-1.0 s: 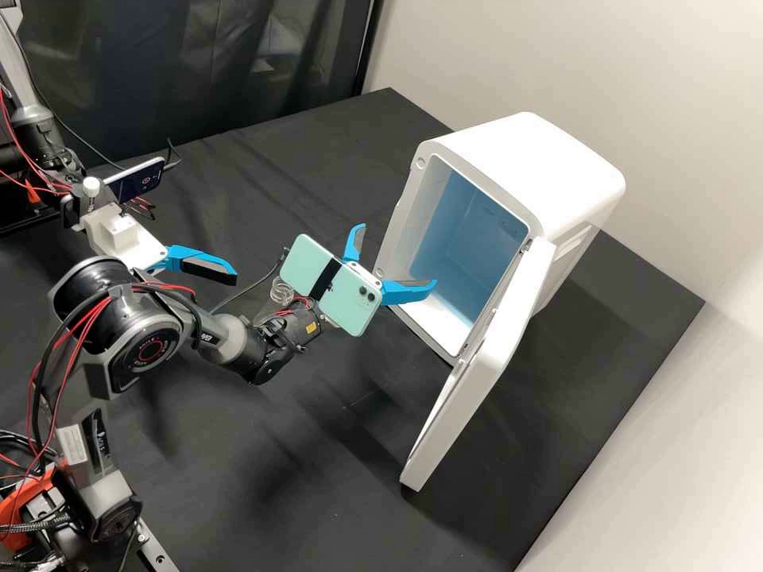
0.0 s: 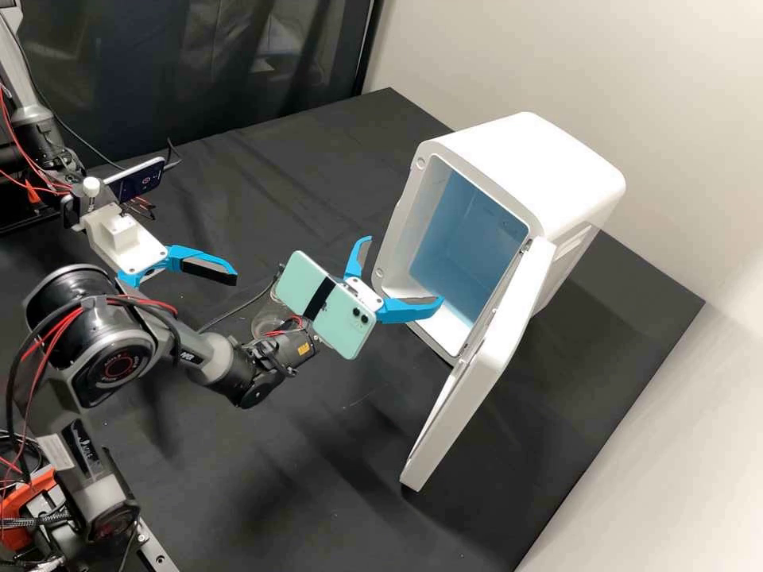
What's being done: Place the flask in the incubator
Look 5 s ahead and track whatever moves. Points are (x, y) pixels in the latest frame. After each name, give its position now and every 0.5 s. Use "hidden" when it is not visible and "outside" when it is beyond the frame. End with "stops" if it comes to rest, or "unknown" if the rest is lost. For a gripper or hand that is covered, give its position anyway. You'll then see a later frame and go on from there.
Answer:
robot's right gripper: (401, 298) (385, 297) (359, 274) (341, 282) (332, 304) (329, 313) (325, 313) stops

